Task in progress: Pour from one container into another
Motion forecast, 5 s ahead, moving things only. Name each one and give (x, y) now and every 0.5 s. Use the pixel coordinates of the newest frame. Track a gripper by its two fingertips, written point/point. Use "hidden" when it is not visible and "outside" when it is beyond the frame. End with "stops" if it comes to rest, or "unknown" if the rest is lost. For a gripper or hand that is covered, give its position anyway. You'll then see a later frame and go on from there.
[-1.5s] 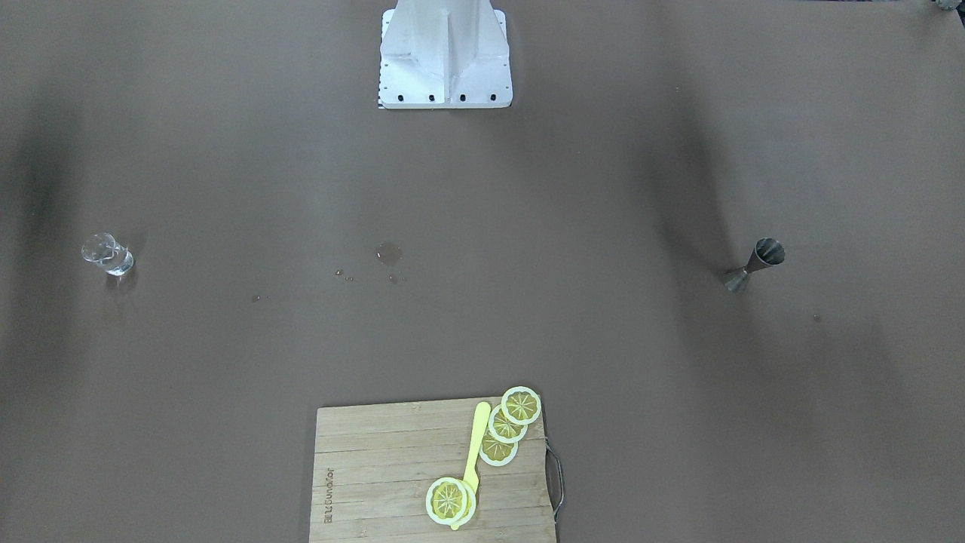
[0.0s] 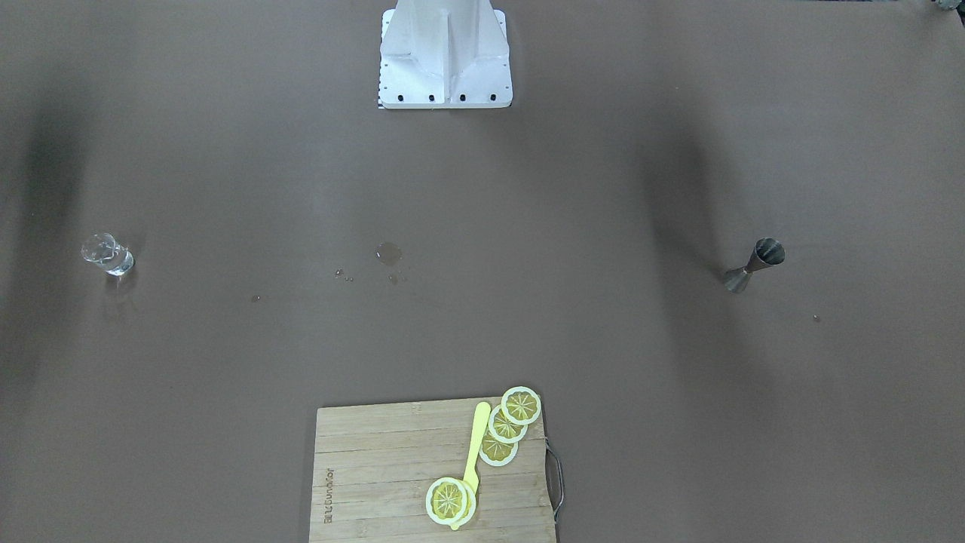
robot's left gripper: outside outside/(932, 226) (938, 241)/(867, 231) (857, 245)/(789, 235) (838, 232)/(770, 223) (834, 232)/(772, 225) (824, 226)/(765, 222) (799, 224)/(742, 219) (797, 226)/(740, 221) (789, 222)/(737, 217) (786, 219)/(734, 215)
robot's right gripper: outside outside (38, 225)/outside (40, 214)/outside (57, 227)/outside (77, 232)/(15, 263) (106, 240)/(47, 268) (130, 243)/(75, 271) (132, 247)/(77, 275) (131, 237)/(77, 267) (122, 233)/(68, 265)

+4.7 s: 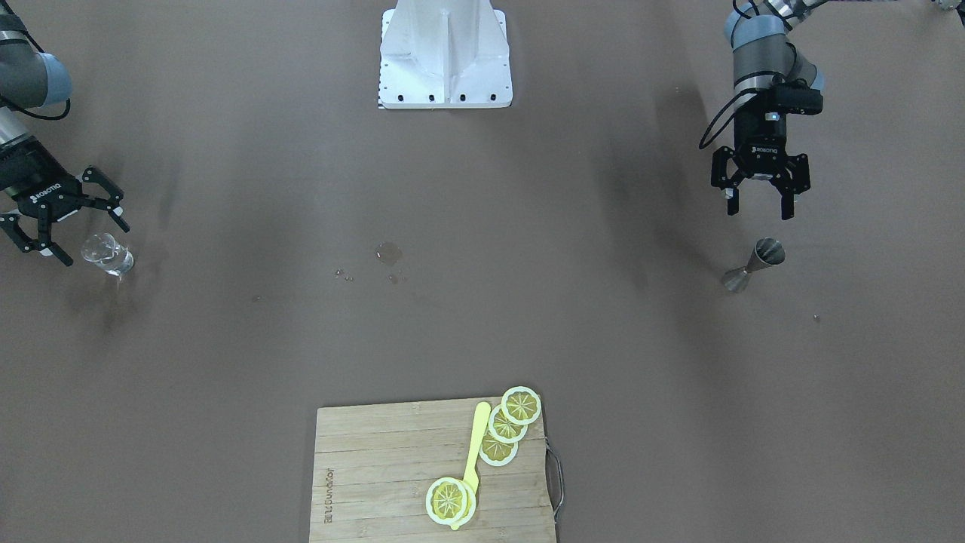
robot's left gripper: (786, 219)/(735, 215) (785, 221)/(733, 217) (777, 230)/(725, 226) (773, 239)/(724, 236) (782, 246)/(732, 245) (786, 257)/(735, 259) (791, 273)/(739, 276) (786, 278)/(736, 282) (784, 280)/(735, 284) (781, 281)/(737, 284) (769, 286)/(755, 287)
robot's right gripper: (127, 234)/(73, 265) (120, 234)/(66, 266) (125, 247)/(72, 279) (134, 247)/(82, 279) (139, 247)/(94, 275) (137, 249)/(97, 274) (133, 252)/(99, 274) (128, 255)/(101, 273) (137, 248)/(110, 267) (132, 248)/(104, 271) (142, 257)/(115, 284)

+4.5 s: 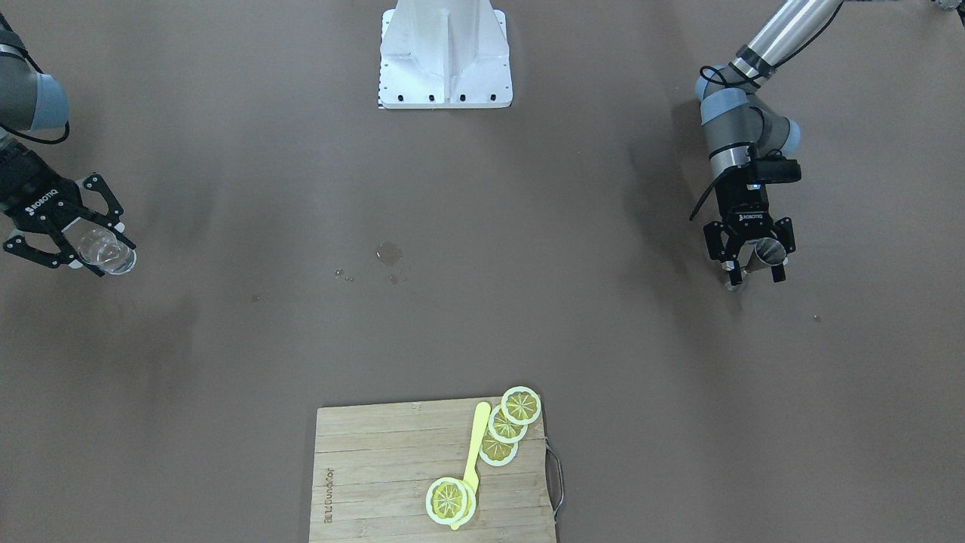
small clear glass cup: (107, 252) (116, 258) (125, 264) (143, 268) (162, 272) (179, 272) (193, 270) (207, 269) (229, 264) (252, 259) (274, 255)
steel double-cone jigger: (755, 264) (757, 261) (760, 258) (727, 254) (685, 248) (626, 250) (555, 258) (483, 266) (458, 274) (441, 282) (423, 289)
robot's left gripper: (781, 281)/(738, 285) (768, 287)/(757, 287) (765, 285)/(755, 286) (742, 280)/(732, 280) (694, 277)/(683, 275) (623, 278)/(611, 275) (551, 284)/(540, 279) (481, 293)/(472, 287) (440, 299)/(434, 291) (420, 299)/(417, 289) (428, 313)/(426, 303)
robot's right gripper: (133, 250)/(105, 273) (142, 257)/(115, 284) (147, 261)/(121, 291) (181, 263)/(160, 293) (192, 269)/(173, 300) (195, 272)/(175, 303) (206, 274)/(185, 305) (228, 266)/(209, 298) (249, 262)/(231, 294) (269, 256)/(254, 288) (292, 253)/(277, 284)

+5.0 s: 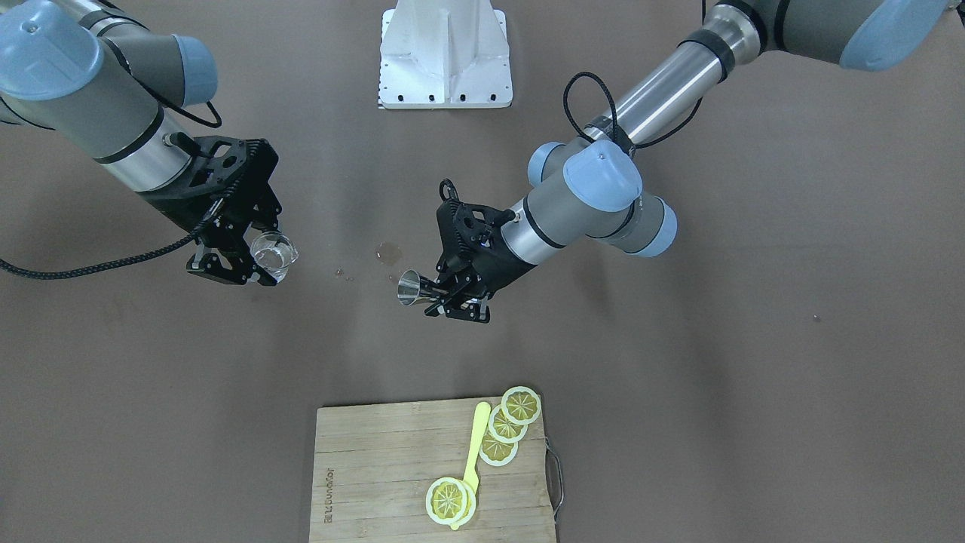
small clear glass cup: (273, 255) (283, 253) (294, 252) (304, 249) (312, 242) (317, 238) stops
steel double-cone jigger: (425, 290) (403, 278) (380, 265) (364, 257) (367, 259) (366, 259) (364, 257) (362, 256) stops
robot's left gripper: (428, 313)/(426, 302) (413, 312)/(411, 301) (381, 294)/(381, 283) (367, 281)/(367, 271) (369, 286)/(368, 276) (360, 282)/(360, 272) stops
robot's right gripper: (290, 253)/(276, 284) (301, 250)/(288, 281) (309, 248)/(296, 279) (316, 246)/(304, 276) (322, 239)/(312, 270) (327, 236)/(319, 266) (324, 233)/(318, 263) (327, 228)/(322, 259) (328, 224)/(325, 255) (320, 222)/(320, 252) (315, 229)/(314, 260)

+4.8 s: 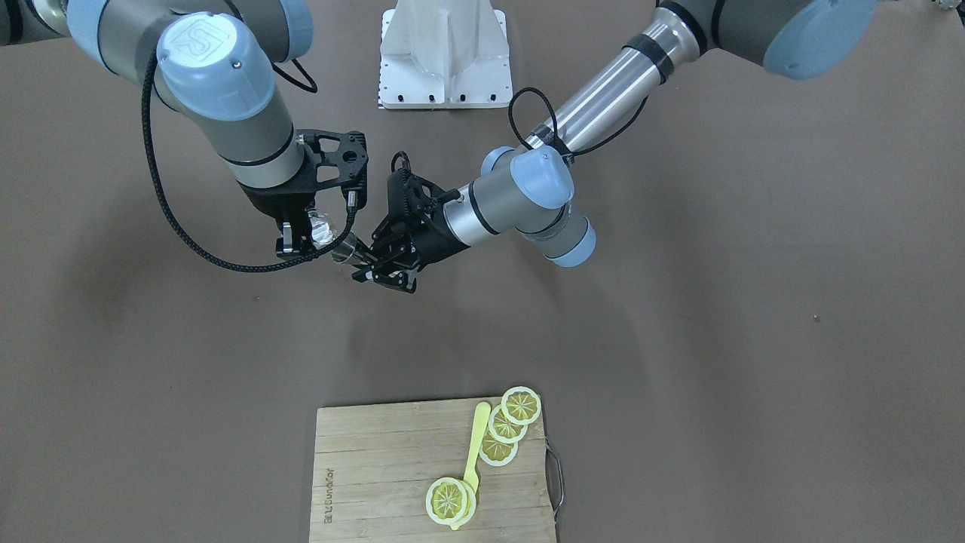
small clear glass cup: (321, 235) (324, 238) (326, 241) (329, 244) (307, 238) (283, 231) (212, 236) (143, 246) (78, 267) (38, 284) (29, 296)
steel double-cone jigger: (357, 253) (357, 253) (357, 253) (357, 253) (355, 253) (353, 252) (360, 250) (388, 249) (448, 248) (519, 235) (604, 207)
robot's left gripper: (355, 278)/(355, 268) (354, 277)/(354, 267) (354, 277)/(353, 267) (354, 278)/(354, 268) (354, 278)/(353, 267) (348, 277)/(348, 267) (344, 273)/(344, 263) (377, 280)/(374, 270) (436, 283)/(431, 273) (506, 267)/(498, 259) (608, 218)/(597, 212)
robot's right gripper: (316, 225)/(315, 256) (318, 234)/(317, 265) (322, 238)/(321, 269) (320, 237)/(320, 268) (309, 232)/(307, 263) (287, 228)/(281, 258) (228, 232)/(214, 262) (163, 241)/(140, 269) (102, 263)/(71, 289) (52, 284)/(17, 308) (28, 289)/outside

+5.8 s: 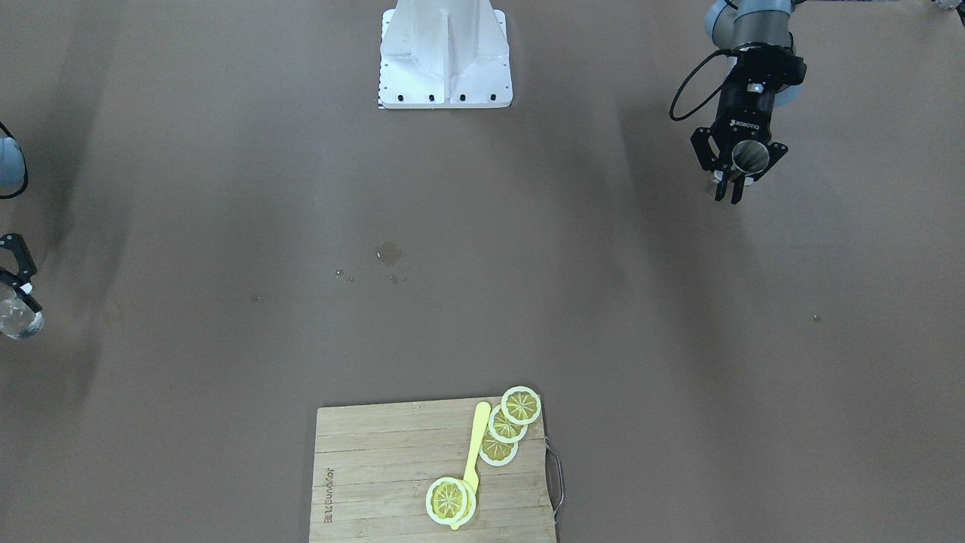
small clear glass cup: (15, 317) (46, 312) (76, 308) (82, 307) (89, 307) stops
steel double-cone jigger: (737, 164) (747, 186) (755, 207) (753, 217) (751, 226) (748, 234) (742, 239) (737, 243) (733, 247) stops
robot's left gripper: (733, 203)/(721, 200) (751, 227)/(738, 226) (756, 239)/(744, 238) (758, 247)/(747, 247) (761, 255)/(750, 255) (751, 263)/(740, 264) (747, 268)/(736, 269) (742, 272)/(731, 273) (741, 273)/(729, 274) (744, 272)/(722, 274) (751, 267)/(710, 270)
robot's right gripper: (35, 315)/outside (71, 311)/(40, 332) (100, 308)/(72, 328) (107, 307)/(79, 327) (113, 306)/(86, 325) (115, 305)/(88, 325) (117, 305)/(89, 325) (122, 292)/(71, 329) (117, 283)/(65, 321) (71, 255)/(19, 292) (17, 232)/outside

